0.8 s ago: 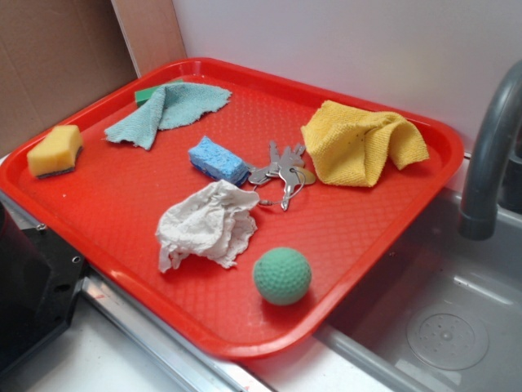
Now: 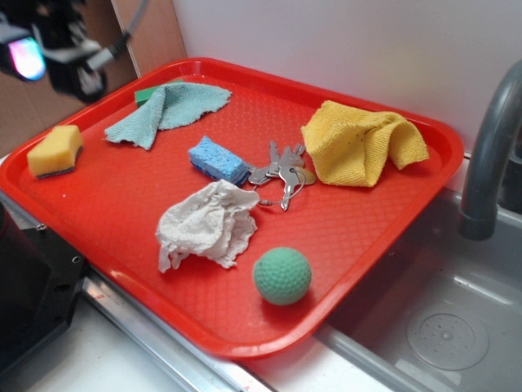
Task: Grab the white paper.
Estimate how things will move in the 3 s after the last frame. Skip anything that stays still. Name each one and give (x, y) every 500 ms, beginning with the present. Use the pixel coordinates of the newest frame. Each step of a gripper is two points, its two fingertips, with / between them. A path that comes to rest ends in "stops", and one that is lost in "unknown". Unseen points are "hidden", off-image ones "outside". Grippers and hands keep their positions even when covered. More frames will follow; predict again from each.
crumpled white paper: (207, 225) (207, 225) (206, 223) (173, 199) (105, 142) (36, 62) (20, 31)
robot's right gripper: (54, 87)/(99, 106) (173, 163)/(201, 202) (212, 208)/(231, 251) (211, 228)/(223, 255) (121, 147)/(130, 158) (26, 43)/(42, 49) (26, 27)/(43, 32)

